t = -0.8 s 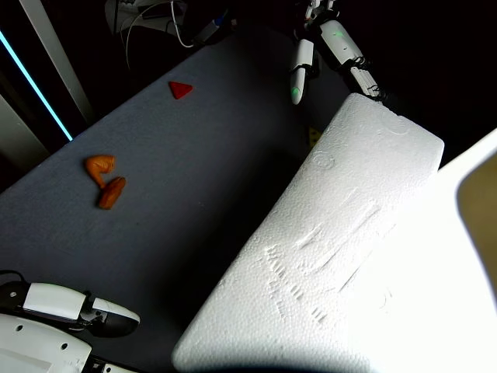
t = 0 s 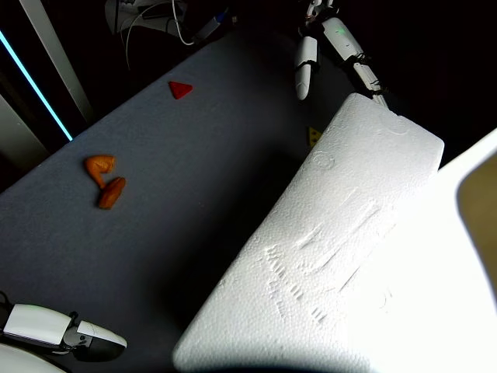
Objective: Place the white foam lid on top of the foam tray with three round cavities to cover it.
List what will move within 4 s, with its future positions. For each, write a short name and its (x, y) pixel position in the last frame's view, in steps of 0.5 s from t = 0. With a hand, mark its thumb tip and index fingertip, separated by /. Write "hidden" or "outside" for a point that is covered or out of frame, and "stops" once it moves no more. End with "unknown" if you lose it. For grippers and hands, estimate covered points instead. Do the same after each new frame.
left hand: (126, 344)/(165, 371) (127, 342)/(166, 371) (131, 326)/(170, 371) (142, 308)/(176, 371) (136, 309)/(163, 371) (125, 314)/(145, 371) (97, 259)/(151, 310) (64, 188)/(164, 231) (31, 117)/(176, 152)
right hand: (301, 99)/(388, 111) (278, 92)/(371, 110) (286, 87)/(373, 103) (292, 87)/(376, 100) (292, 86)/(376, 99) (291, 86)/(376, 99) (269, 71)/(352, 84) (242, 53)/(322, 67) (214, 35)/(293, 49)

